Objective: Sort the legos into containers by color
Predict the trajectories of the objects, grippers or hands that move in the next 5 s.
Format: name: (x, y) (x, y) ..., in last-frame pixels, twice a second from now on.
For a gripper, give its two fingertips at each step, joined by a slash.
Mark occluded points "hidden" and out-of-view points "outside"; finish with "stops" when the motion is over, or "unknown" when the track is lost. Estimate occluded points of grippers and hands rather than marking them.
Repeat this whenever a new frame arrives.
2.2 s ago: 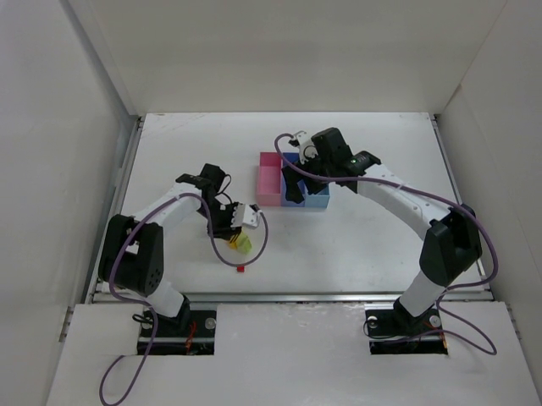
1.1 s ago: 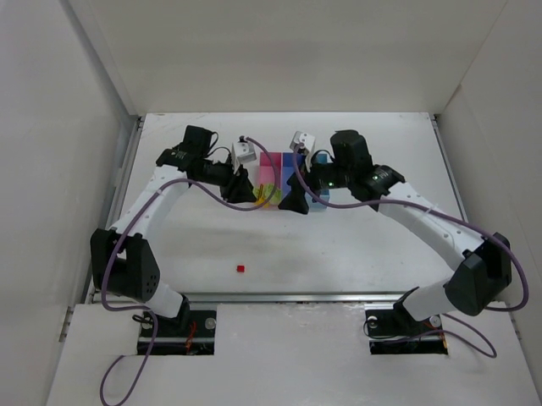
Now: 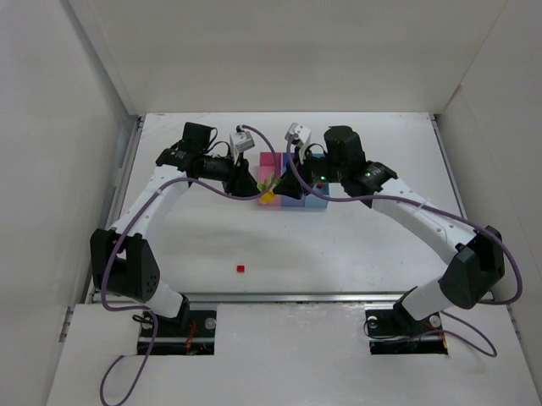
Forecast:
yellow lego with black stripes: (268, 196) (269, 199) (274, 196) (280, 191) (283, 190) (285, 189) (286, 186) (285, 175) hidden hidden hidden
long lime green lego: (272, 185) (273, 188) (278, 185) (284, 180) (288, 179) (290, 179) (291, 175) (290, 164) hidden hidden hidden
rounded lime green lego: (277, 181) (278, 183) (282, 180) (287, 175) (290, 174) (292, 174) (294, 170) (293, 159) hidden hidden hidden
stepped lime green lego: (261, 186) (262, 190) (256, 202) (247, 216) hidden hidden (223, 224) stops
robot's left gripper: (259, 187)/(262, 193) (259, 190)/(262, 196) (255, 195)/(258, 202) (244, 211)/(247, 218) (220, 220)/(224, 227) (219, 216)/(226, 229) (219, 179)/(234, 206) (248, 139)/(264, 171) (263, 155)/(281, 188) (264, 156)/(279, 180) (269, 162)/(276, 174)
robot's right gripper: (273, 190)/(277, 182) (274, 191)/(279, 183) (283, 185)/(287, 178) (285, 185)/(289, 178) (288, 184)/(294, 177) (290, 184)/(296, 177) (291, 182)/(297, 176) (291, 170)/(297, 164) (277, 165)/(285, 164) (273, 164)/(281, 163) (270, 167)/(278, 166)

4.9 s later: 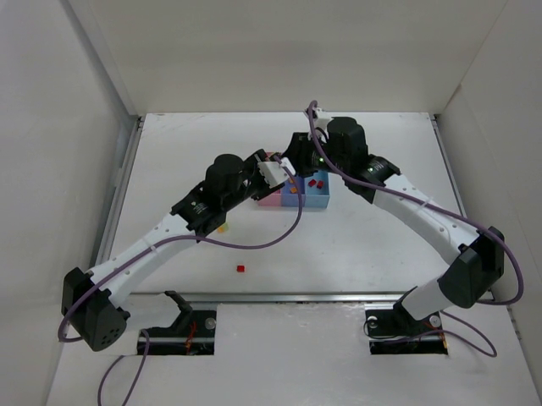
yellow lego with black stripes: hidden hidden hidden hidden hidden hidden hidden (264, 191) (269, 184) (275, 174) (276, 170)
long lime green lego: hidden hidden hidden hidden hidden hidden hidden (259, 188) (267, 174) (274, 164) (275, 161)
rounded lime green lego: hidden hidden hidden (276, 164) (270, 170) (266, 185) (270, 189) stops
robot's left gripper: (268, 162)/(276, 175) (270, 164)/(276, 173) (258, 179)/(264, 188) (240, 186)/(246, 195) (231, 184)/(238, 192) (230, 185)/(237, 193) (241, 193)/(248, 200) (257, 187)/(262, 195) (271, 170)/(276, 177) (271, 162)/(276, 169) (274, 157)/(279, 164)
robot's right gripper: (270, 166)/(278, 165) (269, 167)/(277, 166) (271, 173)/(278, 172) (272, 173)/(279, 173) (269, 176)/(276, 177) (264, 173)/(277, 175) (264, 166)/(280, 164) (289, 189)/(300, 172) (282, 190)/(286, 171) (275, 176)/(278, 167) (274, 177)/(275, 164)

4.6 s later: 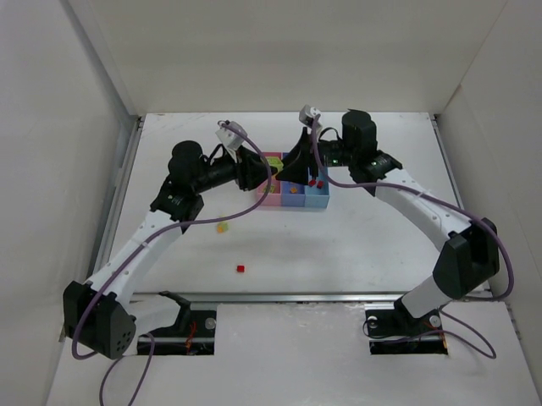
yellow lego with black stripes: (275, 173) (276, 169) (276, 168) (274, 177) (271, 186) (269, 192) (269, 194) (270, 195) (274, 205) (280, 199) (289, 176)
long lime green lego: (274, 163) (275, 160) (274, 159) (272, 168) (269, 178) (268, 184) (269, 185) (266, 181) (258, 174) (247, 173) (240, 173)
robot's left gripper: (271, 160)/(277, 167) (274, 157)/(279, 164) (274, 156)/(279, 164) (262, 160)/(276, 183) (262, 157)/(265, 189) (273, 177)/(270, 202) (275, 182)/(274, 193) (275, 182)/(275, 192) (258, 165)/(260, 174) (245, 170)/(249, 177) (235, 170)/(241, 177)
robot's right gripper: (275, 177)/(277, 166) (275, 174)/(276, 161) (276, 172)/(276, 163) (280, 174)/(283, 166) (279, 192)/(282, 182) (278, 195)/(282, 185) (276, 198)/(280, 188) (277, 199)/(280, 189) (280, 217)/(284, 209) (283, 206)/(288, 198) (301, 176)/(310, 171)

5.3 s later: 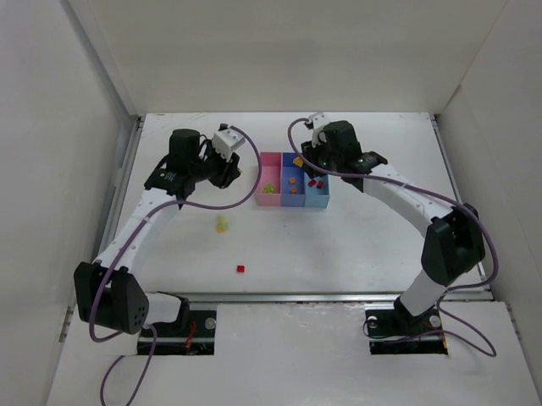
yellow lego with black stripes: (299, 162) (300, 162) (300, 161) (302, 158) (291, 154) (293, 181) (299, 188) stops
long lime green lego: (239, 172) (239, 172) (239, 172) (239, 172) (239, 174) (239, 174) hidden hidden hidden hidden (270, 165)
robot's left gripper: (233, 166)/(239, 172) (233, 167)/(240, 173) (233, 167)/(240, 173) (233, 167)/(240, 173) (233, 169)/(240, 175) (234, 168)/(240, 174) (252, 160)/(258, 166) (263, 160)/(270, 163) (263, 160)/(274, 164) (263, 160)/(275, 163) (223, 178)/(238, 204)
robot's right gripper: (304, 167)/(313, 163) (304, 168)/(313, 164) (305, 167)/(314, 163) (306, 165)/(315, 161) (294, 159)/(303, 157) (290, 164)/(306, 160) (305, 142)/(324, 140) (331, 139)/(351, 138) (331, 139)/(351, 138) (331, 140)/(351, 138) (323, 153)/(341, 148)

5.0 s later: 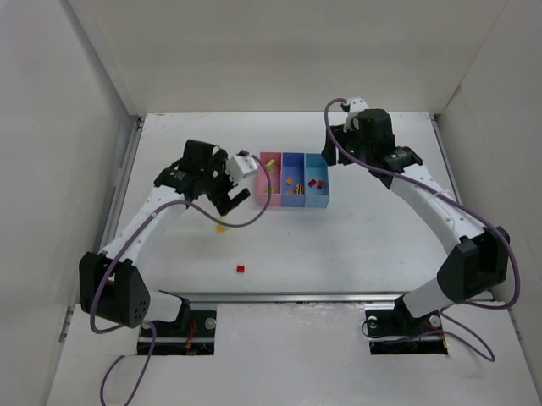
stepped lime green lego: (223, 224) hidden hidden (227, 206) (237, 160) (268, 118) hidden hidden hidden hidden hidden
small round orange lego: (220, 229) hidden hidden (225, 212) (239, 165) (269, 123) (272, 125) hidden hidden (270, 159) (266, 187)
robot's left gripper: (223, 178)/(238, 205) (227, 210)/(234, 233) (224, 218)/(229, 232) (226, 221)/(228, 228) (235, 155)/(241, 159) (259, 111)/(266, 111) (262, 117)/(271, 117) (264, 118)/(272, 118) (265, 120)/(273, 120) stops
robot's right gripper: (322, 153)/(341, 148) (318, 155)/(337, 149) (319, 155)/(338, 149) (318, 156)/(338, 149) (307, 160)/(325, 151) (271, 149)/(283, 143) (269, 138)/(280, 135) (267, 134)/(277, 131) (271, 130)/(275, 129) (267, 131)/(275, 130) (267, 133)/(273, 132)

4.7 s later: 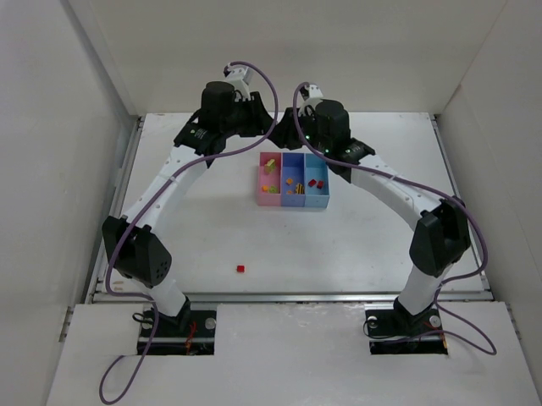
small round orange lego: (265, 189) (267, 185) (268, 184) (268, 184) (268, 184) (264, 182) (262, 179) stops
robot's left gripper: (266, 123)/(275, 122) (266, 124)/(275, 124) (263, 131)/(272, 132) (261, 138)/(270, 138) (262, 159)/(270, 160) (262, 173)/(279, 175) (262, 160)/(286, 163) (160, 125)/(193, 119) (112, 152)/(147, 138) (113, 156)/(148, 142) (114, 156)/(149, 143)
robot's right gripper: (267, 133)/(273, 132) (269, 137)/(275, 136) (287, 144)/(294, 143) (291, 155)/(299, 153) (297, 158)/(305, 157) (304, 160)/(313, 158) (306, 163)/(318, 158) (254, 249)/(260, 226) (247, 274)/(250, 251) (243, 272)/(246, 256) (241, 266)/(241, 266)

